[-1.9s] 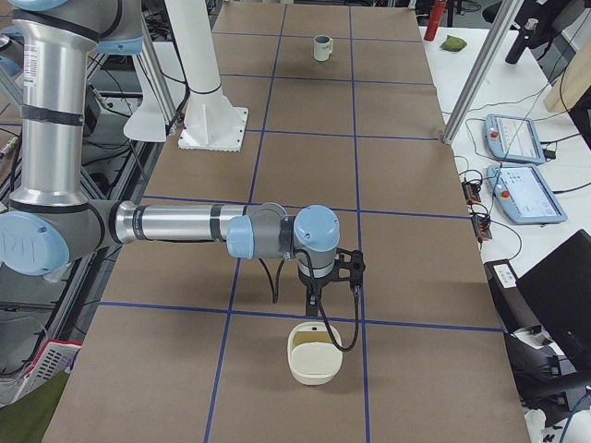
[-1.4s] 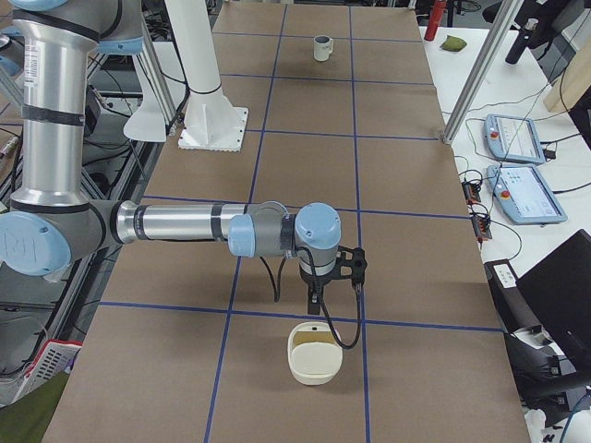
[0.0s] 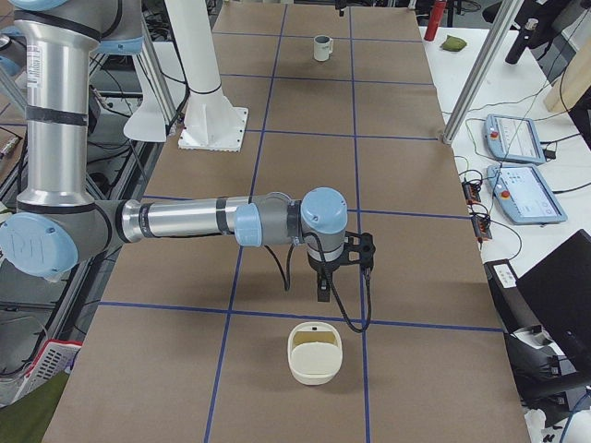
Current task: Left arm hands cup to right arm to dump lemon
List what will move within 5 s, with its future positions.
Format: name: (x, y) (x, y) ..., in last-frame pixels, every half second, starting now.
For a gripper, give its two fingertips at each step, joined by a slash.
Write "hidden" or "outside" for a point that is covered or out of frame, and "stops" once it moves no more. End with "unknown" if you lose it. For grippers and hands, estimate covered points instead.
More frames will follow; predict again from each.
white cup: (322, 48) (322, 48) (322, 48) (322, 48) (322, 48) (329, 47) (346, 40) (361, 37) (371, 49) (378, 61) (378, 75)
robot's left gripper: (336, 14)/(340, 20) (326, 26)/(330, 34) (321, 31)/(325, 39) (319, 35)/(322, 43) (319, 40)/(321, 44) (320, 43)/(320, 44) (338, 34)/(338, 34) (359, 29)/(359, 29) (372, 39)/(372, 39) (372, 55)/(373, 55) (372, 69)/(373, 69)
robot's right gripper: (327, 263)/(325, 296) (328, 263)/(327, 296) (328, 257)/(327, 290) (328, 255)/(327, 288) (328, 255)/(327, 287) (330, 252)/(330, 284) (350, 222)/(354, 254) (370, 182)/(380, 208) (370, 147)/(385, 167) (351, 119)/(369, 134) (336, 100)/(353, 113)

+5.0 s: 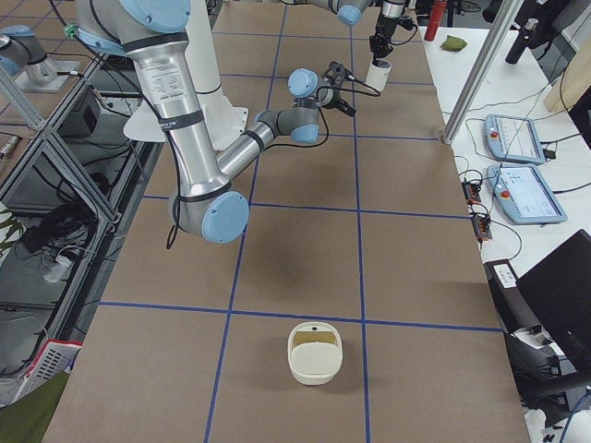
white cup: (378, 76) (370, 82) (362, 88) (354, 94) (349, 95) (344, 95) stops
robot's left gripper: (372, 69)/(373, 69) (365, 74)/(365, 74) (356, 82)/(357, 83) (348, 85)/(348, 86) (342, 87)/(342, 88) (339, 88)/(340, 89) (337, 89)/(338, 89) (335, 88)/(336, 88) (335, 87)/(335, 88) (335, 87)/(335, 88) (332, 83)/(340, 89)

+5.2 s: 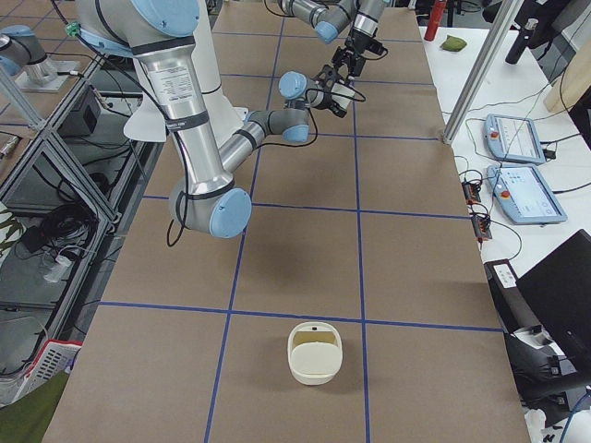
white cup: (342, 98) (350, 110) (354, 138) (356, 176) (348, 217) (333, 250) (325, 265) (318, 280) (318, 286) (322, 287) (325, 289)
lemon: hidden hidden hidden hidden hidden (331, 249) (324, 263) (316, 278) hidden hidden hidden
robot's left gripper: (332, 81)/(343, 88) (344, 69)/(358, 75) (353, 61)/(368, 66) (356, 59)/(371, 64) (356, 58)/(371, 63) (359, 57)/(374, 61) (361, 56)/(376, 61) (363, 54)/(379, 58) (366, 53)/(382, 57) (369, 52)/(385, 56) (372, 51)/(387, 54)
robot's right gripper: (331, 100)/(345, 113) (335, 107)/(348, 120) (357, 140)/(366, 157) (359, 183)/(367, 203) (340, 213)/(346, 238) (325, 246)/(329, 275) (311, 258)/(313, 288) (312, 260)/(309, 288) (319, 265)/(312, 290) (328, 266)/(318, 284) (332, 269)/(320, 279)

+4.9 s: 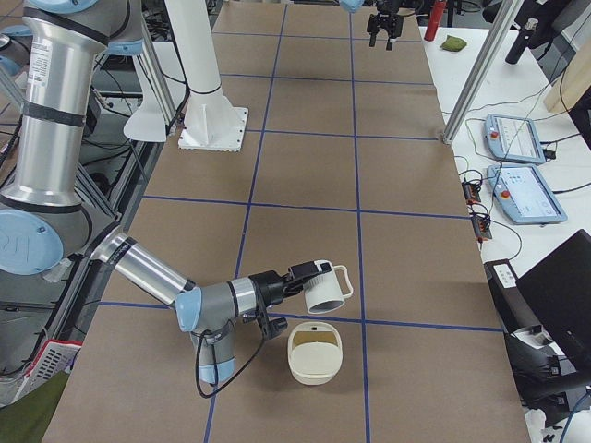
robot's right gripper: (331, 267)/(320, 280) (333, 277)/(321, 283) (333, 281)/(321, 282) (330, 283)/(318, 279) (329, 284)/(317, 279) (330, 284)/(317, 275) (329, 284)/(317, 273) (329, 277)/(317, 269) (330, 268)/(320, 268) (325, 262)/(318, 273) (314, 259)/(312, 281)

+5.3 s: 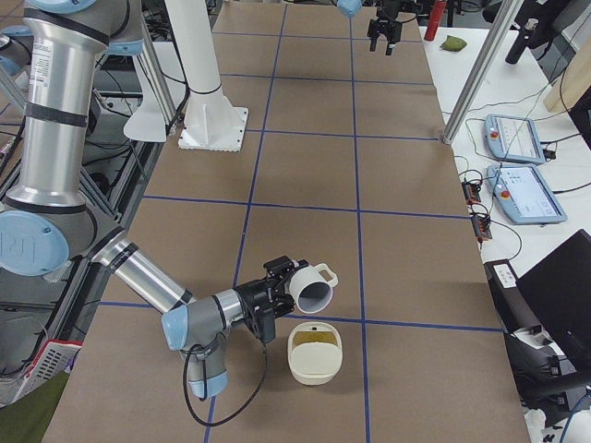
white cup: (312, 288) (322, 279) (357, 254) (390, 232) (409, 212) (418, 192) (397, 166) (375, 141) (356, 118) (352, 113) (347, 108)
robot's left gripper: (372, 55)/(387, 59) (373, 56)/(387, 60) (374, 57)/(387, 61) (377, 53)/(388, 59) (377, 53)/(387, 60) (378, 52)/(387, 60) (376, 54)/(385, 62) (371, 60)/(378, 68) (360, 69)/(367, 76) (355, 78)/(363, 84) (351, 81)/(361, 84)
robot's right gripper: (309, 264)/(309, 290) (317, 259)/(320, 289) (348, 238)/(352, 269) (378, 224)/(386, 253) (398, 214)/(410, 238) (404, 193)/(417, 213) (386, 159)/(399, 175) (361, 136)/(373, 147) (347, 126)/(359, 134) (340, 117)/(351, 124) (339, 114)/(348, 120)

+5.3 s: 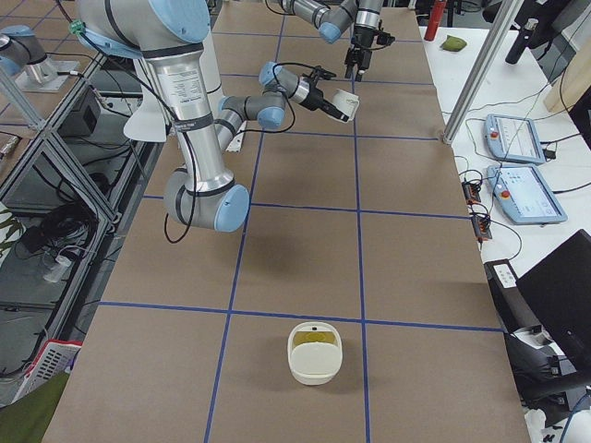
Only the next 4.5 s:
white cup: (344, 105) (344, 105) (344, 105) (344, 105) (344, 105) (344, 105) (345, 105) (350, 101) (355, 97) (358, 94)
robot's left gripper: (347, 81)/(356, 84) (338, 87)/(346, 90) (336, 91)/(342, 94) (338, 95)/(344, 97) (338, 98)/(342, 100) (338, 100)/(341, 102) (339, 101)/(340, 101) (339, 100)/(339, 100) (343, 98)/(343, 98) (360, 86)/(360, 86)

